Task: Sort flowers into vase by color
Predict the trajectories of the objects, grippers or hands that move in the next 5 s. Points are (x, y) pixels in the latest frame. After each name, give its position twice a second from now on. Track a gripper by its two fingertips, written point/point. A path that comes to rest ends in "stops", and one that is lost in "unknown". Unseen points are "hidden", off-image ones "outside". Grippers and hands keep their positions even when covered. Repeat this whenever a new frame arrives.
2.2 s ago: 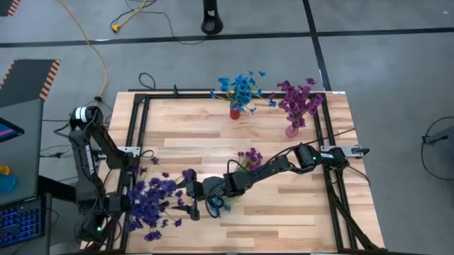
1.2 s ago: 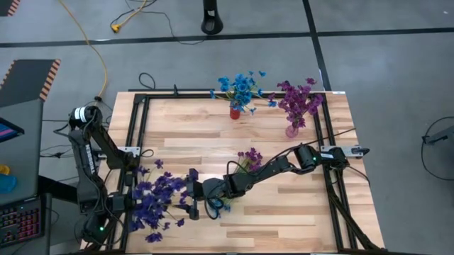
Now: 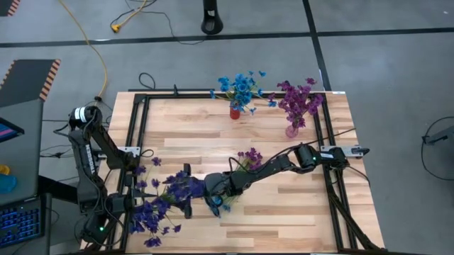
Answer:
dark purple flower bouquet: (162, 201) (163, 202) (163, 202) (164, 203) (162, 203) (162, 204) (156, 205) (151, 204) stops
robot's left gripper: (158, 197)/(158, 202) (158, 198)/(158, 204) (157, 197)/(158, 204) (158, 199)/(158, 205) (157, 195)/(158, 204) (154, 197)/(154, 210) (150, 195)/(148, 207) (149, 186)/(146, 197) (148, 177)/(144, 188) (148, 174)/(145, 184) (148, 172)/(145, 182)
robot's right gripper: (162, 202)/(163, 183) (162, 202)/(163, 184) (162, 202)/(162, 184) (162, 202)/(162, 184) (162, 202)/(162, 184) (162, 202)/(162, 184) (162, 202)/(162, 183) (162, 201)/(162, 183) (162, 200)/(164, 182) (159, 192)/(162, 176) (164, 197)/(166, 180)

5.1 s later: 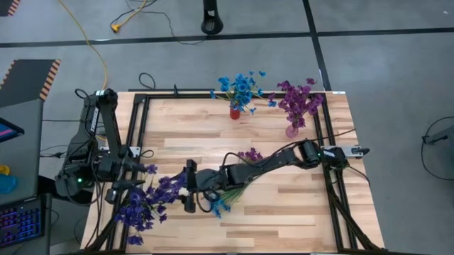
light blue flower bunch: (227, 197) (227, 197) (227, 197) (227, 197) (227, 197) (227, 197) (227, 197) (226, 197) (227, 193) (226, 187) (222, 187)
robot's left gripper: (148, 171)/(145, 181) (154, 159)/(154, 169) (163, 147)/(164, 155) (170, 142)/(172, 150) (180, 143)/(182, 152) (185, 143)/(187, 151) stops
robot's right gripper: (168, 195)/(170, 179) (200, 187)/(200, 171) (228, 193)/(226, 177) (241, 199)/(239, 184) (241, 198)/(239, 183) (241, 197)/(239, 182) (244, 197)/(242, 185) (244, 194)/(243, 189) (244, 192)/(244, 191) (244, 187)/(244, 186) (245, 187)/(245, 186)

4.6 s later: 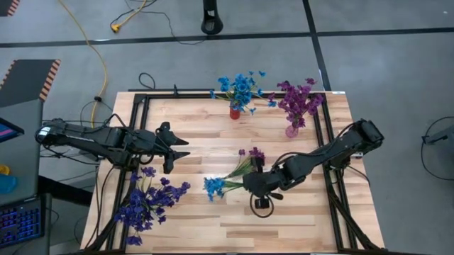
light blue flower bunch: (226, 186) (221, 187) (234, 173) (248, 159) (262, 145) (235, 143) (233, 113) (233, 103) stops
robot's left gripper: (189, 144)/(190, 152) (189, 144)/(190, 152) (189, 144)/(190, 152) (189, 144)/(190, 152) (189, 144)/(190, 152) (190, 141)/(192, 149) (194, 132)/(196, 141) (193, 125)/(196, 134) (196, 125)/(198, 134) (212, 123)/(214, 131) (220, 109)/(222, 116)
robot's right gripper: (245, 187)/(245, 185) (238, 188)/(238, 186) (231, 179)/(231, 177) (239, 166)/(239, 165) (250, 144)/(251, 143) (230, 135)/(231, 133) (229, 111)/(230, 110) (232, 102)/(232, 100) stops

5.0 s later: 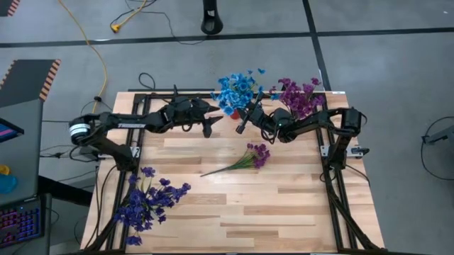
robot's left gripper: (220, 109)/(222, 116) (222, 103)/(226, 110) (225, 98)/(232, 108) (227, 100)/(233, 110) (233, 98)/(239, 108) (234, 97)/(239, 106) (234, 97)/(239, 106) (234, 98)/(238, 105) (234, 99)/(238, 104) (234, 100)/(237, 105) (235, 102)/(238, 108)

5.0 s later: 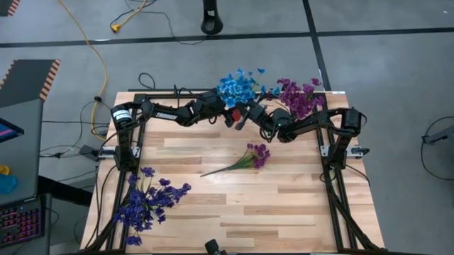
light blue flower bunch: (235, 94) (234, 95) (235, 98) (234, 100) (233, 99) (233, 102) stops

